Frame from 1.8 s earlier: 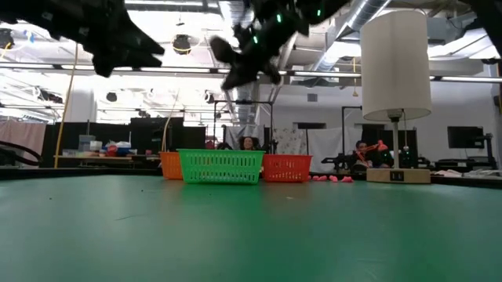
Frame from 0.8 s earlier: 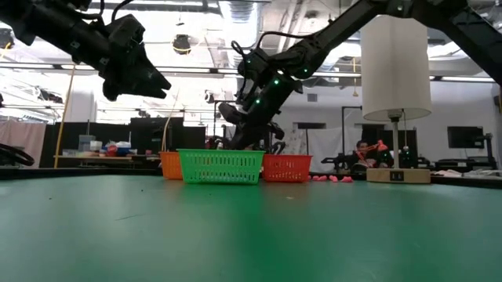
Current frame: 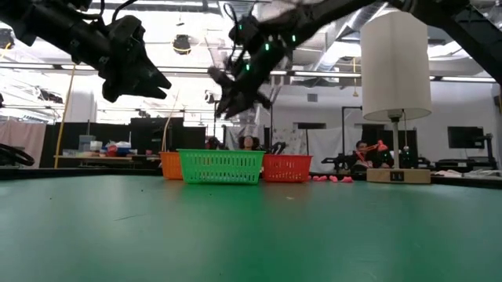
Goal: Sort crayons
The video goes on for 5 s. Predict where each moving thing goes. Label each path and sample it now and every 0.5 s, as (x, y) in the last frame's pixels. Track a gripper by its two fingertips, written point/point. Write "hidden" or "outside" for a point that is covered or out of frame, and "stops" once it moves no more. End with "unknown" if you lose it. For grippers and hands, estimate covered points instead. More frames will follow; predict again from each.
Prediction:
robot's left gripper: (164, 94)/(168, 86) (173, 76)/(177, 64) (184, 32)/(184, 12) outside outside outside outside (133, 9)/outside (136, 21)/(135, 5) (142, 44)/(139, 27) (132, 46)/(125, 27)
robot's right gripper: (218, 119)/(226, 122) (231, 39)/(237, 44) outside outside outside outside outside outside outside outside outside/(406, 9)

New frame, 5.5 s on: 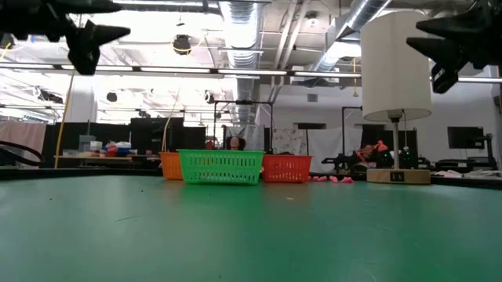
robot's left gripper: (128, 32)/(122, 13) (126, 56)/(119, 40) (114, 64)/(101, 47) (117, 93)/(109, 79) (124, 77)/(113, 61) (125, 88)/(116, 73) (132, 71)/(122, 55) (134, 76)/(125, 61) (131, 83)/(122, 68) stops
robot's right gripper: (410, 29)/(402, 42) (406, 45)/(399, 57) (406, 64)/(400, 74) (406, 62)/(400, 73) (404, 67)/(399, 77) (397, 73)/(393, 81) (392, 73)/(389, 80) (390, 78)/(387, 85) stops

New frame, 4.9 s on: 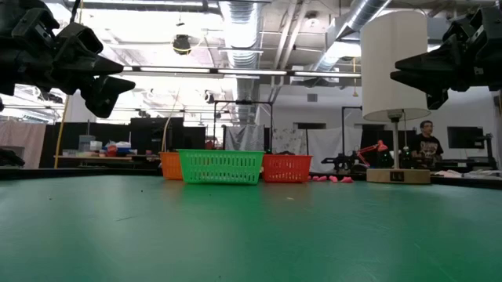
robot's left gripper: (130, 85)/(121, 70) (137, 93)/(133, 80) (139, 94)/(136, 82) (139, 97)/(137, 85) (136, 106)/(135, 94) stops

